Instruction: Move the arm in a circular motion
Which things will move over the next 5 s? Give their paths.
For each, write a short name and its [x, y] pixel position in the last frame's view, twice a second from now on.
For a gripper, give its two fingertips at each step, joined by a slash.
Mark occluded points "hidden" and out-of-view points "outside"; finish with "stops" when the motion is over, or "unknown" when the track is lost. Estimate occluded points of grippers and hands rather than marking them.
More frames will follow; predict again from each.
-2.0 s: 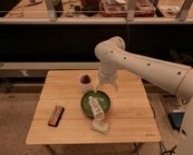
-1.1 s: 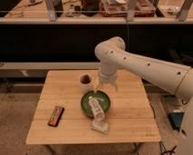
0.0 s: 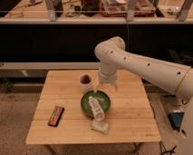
robot's right gripper: [114, 90]/[95, 92] [106, 84]/[87, 86] [101, 74]/[85, 76] [125, 71]/[109, 72] [144, 81]/[123, 82] [141, 105]/[117, 105] [95, 99]/[73, 101] [87, 74]/[70, 79] [120, 66]/[104, 68] [149, 77]/[130, 74] [130, 99]/[108, 99]

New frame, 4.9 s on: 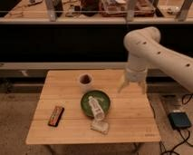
robot's right gripper: [139, 94]/[117, 94] [96, 106]/[73, 109] [74, 82]/[56, 86] [108, 65]/[93, 67] [159, 73]/[139, 72] [156, 98]/[132, 96] [109, 113]/[86, 118] [71, 99]/[49, 104] [98, 69]/[82, 73] [140, 65]/[123, 66] [151, 83]/[131, 82]

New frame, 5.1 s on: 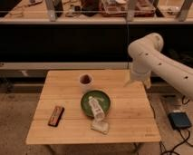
robot's right gripper: [146, 87]/[125, 86] [101, 97]/[80, 100] [70, 81]/[52, 84] [101, 69]/[86, 72] [145, 75]/[127, 75] [133, 86]/[112, 88] [95, 84]/[76, 87] [89, 66]/[73, 69] [125, 69]/[109, 71] [140, 80]/[120, 81] [117, 94]/[97, 95]

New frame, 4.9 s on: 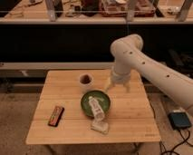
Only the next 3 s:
robot's right gripper: [124, 92]/[104, 93] [86, 90]/[68, 94] [99, 67]/[84, 72] [136, 72]/[120, 75] [147, 82]/[127, 81] [111, 87]/[92, 87] [77, 80]/[60, 81]

